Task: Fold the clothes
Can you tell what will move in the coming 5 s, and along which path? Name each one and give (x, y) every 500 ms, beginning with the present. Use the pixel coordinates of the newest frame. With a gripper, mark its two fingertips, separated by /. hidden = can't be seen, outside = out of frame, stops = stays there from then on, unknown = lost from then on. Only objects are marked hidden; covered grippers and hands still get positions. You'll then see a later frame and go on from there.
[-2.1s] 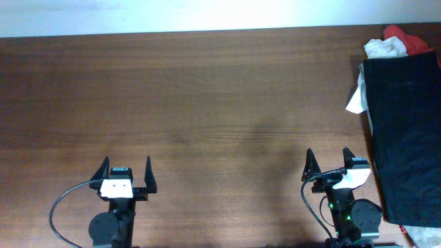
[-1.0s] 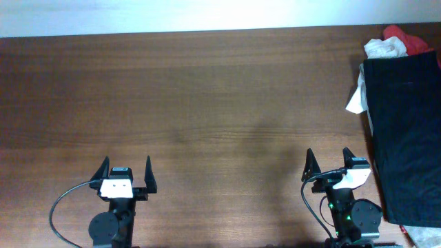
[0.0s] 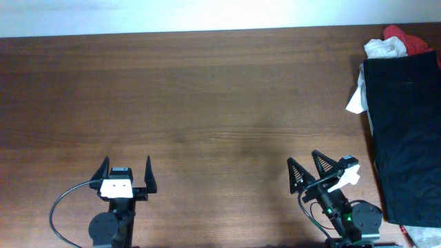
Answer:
black shorts: (408, 138) (408, 138) (408, 138) (408, 138) (408, 138) (408, 138) (414, 136) (357, 125) (272, 117) (229, 125) (220, 127)
robot's right gripper: (290, 159)/(313, 152) (307, 142)/(337, 132) (334, 52)/(371, 58) (359, 69)/(393, 72) (363, 78)/(386, 79) (378, 80)/(381, 81) (386, 77)/(386, 77) (367, 28)/(367, 28) (177, 96)/(178, 96) (148, 115)/(169, 109) (261, 106)/(293, 112)

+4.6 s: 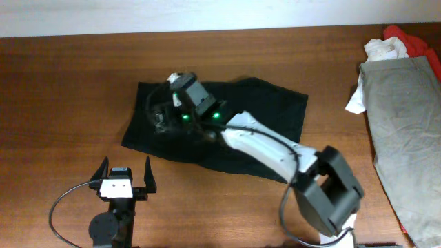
black shorts: (220, 127) (220, 127) (220, 127) (220, 127) (220, 127) (220, 127) (219, 127) (209, 126) (205, 127) (198, 128) (201, 128)
robot's left gripper: (109, 157)/(147, 157) (109, 157)/(147, 157) (113, 153)/(152, 155) (138, 140)/(172, 152) (124, 103)/(155, 106) (132, 129)/(157, 128) (132, 128)/(152, 127) (142, 136)/(142, 136) (127, 150)/(127, 150) (118, 147)/(118, 147) (139, 119)/(139, 119)
robot's right gripper: (153, 114)/(182, 106) (273, 111)/(304, 119) (282, 133)/(309, 148) (282, 131)/(308, 147) (281, 133)/(308, 147) (281, 133)/(308, 147) (281, 133)/(308, 147) (281, 133)/(308, 147) (281, 131)/(308, 145) (280, 129)/(307, 143) (279, 123)/(306, 137)

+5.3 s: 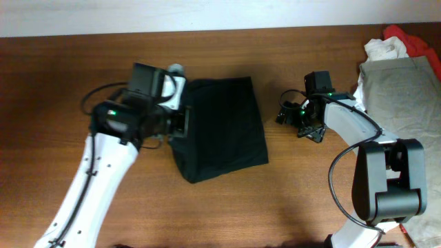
black shorts: (215, 128) (245, 132) (250, 130) (252, 129) (252, 129) (252, 129) (252, 129) (252, 129) (252, 129) (203, 112) (59, 112)
robot's left gripper: (188, 118)/(188, 118) (236, 119)/(237, 119) (253, 120)/(259, 123) (231, 122)/(240, 124) (225, 132)/(237, 135) (199, 125)/(222, 129) (196, 124)/(226, 130) (201, 144)/(229, 145) (208, 141)/(226, 137) (176, 111)/(176, 111) (50, 143)/(50, 143)
robot's right gripper: (279, 120)/(305, 134) (277, 121)/(302, 134) (274, 120)/(299, 133) (323, 107)/(350, 125) (277, 113)/(289, 116) (286, 117)/(286, 117) (297, 138)/(298, 139) (317, 88)/(347, 104) (338, 83)/(367, 102) stops

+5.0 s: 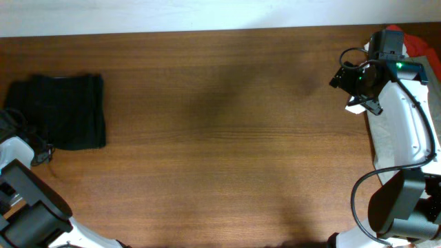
black shorts: (59, 112) (57, 95) (55, 79) (53, 69) (52, 66) stops
robot's left gripper: (50, 143)/(50, 143) (70, 115)/(70, 115) (49, 105)/(49, 105) (63, 91)/(63, 91) (47, 93)/(51, 89) (41, 109)/(59, 87) (48, 109)/(66, 81) (111, 114)/(132, 92) (175, 109)/(210, 109) stops
robot's right gripper: (338, 83)/(367, 102) (338, 83)/(367, 102) (338, 83)/(367, 102) (338, 83)/(367, 102) (338, 83)/(367, 102) (338, 83)/(367, 102) (336, 77)/(364, 96) (322, 92)/(353, 111) (314, 118)/(355, 130) (327, 115)/(369, 130) (326, 100)/(367, 114)

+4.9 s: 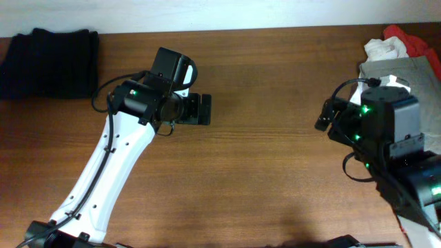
robot's left gripper: (174, 108)/(210, 109) (174, 108)/(209, 109) (174, 108)/(209, 109) (174, 108)/(209, 109) (174, 108)/(209, 109) (159, 123)/(196, 125) (136, 127)/(173, 131) (99, 155)/(138, 149) (96, 162)/(134, 155) stops
robot's right gripper: (326, 103)/(368, 118) (319, 131)/(355, 135) (316, 146)/(350, 149) (312, 148)/(346, 150) stops

